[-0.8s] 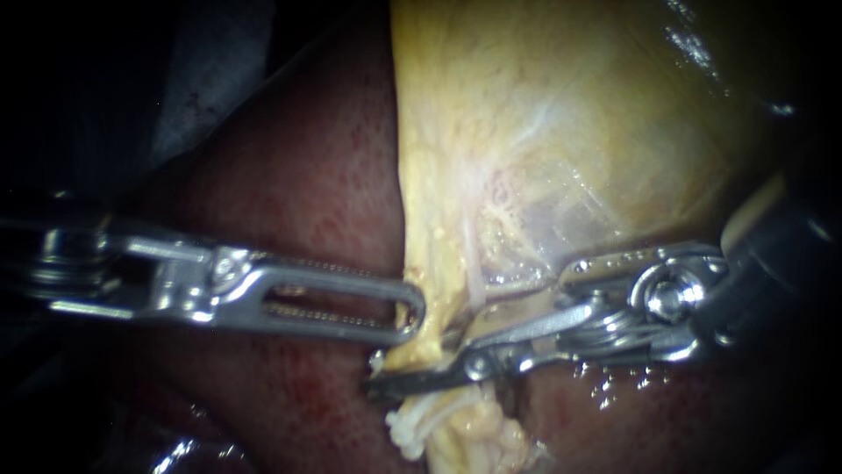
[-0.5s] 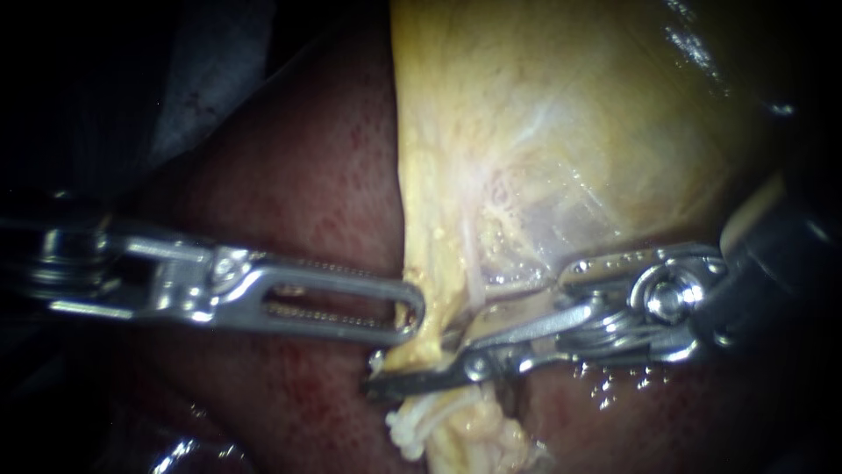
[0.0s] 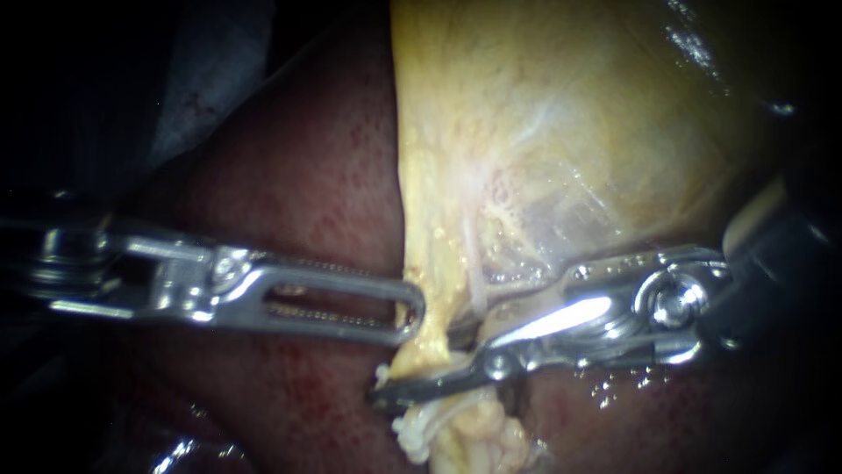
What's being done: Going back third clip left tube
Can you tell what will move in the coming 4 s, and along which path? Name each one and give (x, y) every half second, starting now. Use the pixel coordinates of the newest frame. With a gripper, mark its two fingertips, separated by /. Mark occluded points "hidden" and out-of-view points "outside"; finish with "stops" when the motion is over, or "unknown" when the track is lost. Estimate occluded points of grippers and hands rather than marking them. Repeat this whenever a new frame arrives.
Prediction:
white plastic surgical clip: (414, 375) (405, 381) (399, 384) (415, 387) (416, 372) (414, 357) stops
left gripper: (424, 313)/(418, 307) (423, 313)/(417, 307) (421, 315)/(416, 309) (421, 314)/(416, 307) (417, 305)/(412, 298) (414, 297)/(409, 290) (418, 300)/(412, 294) stops
right gripper: (370, 398)/(379, 378) (361, 402)/(370, 382) (355, 405)/(365, 385) (372, 409)/(381, 387) (381, 418)/(392, 365) (395, 421)/(408, 337) (458, 391)/(469, 309) (598, 334)/(592, 251) (642, 313)/(633, 226)

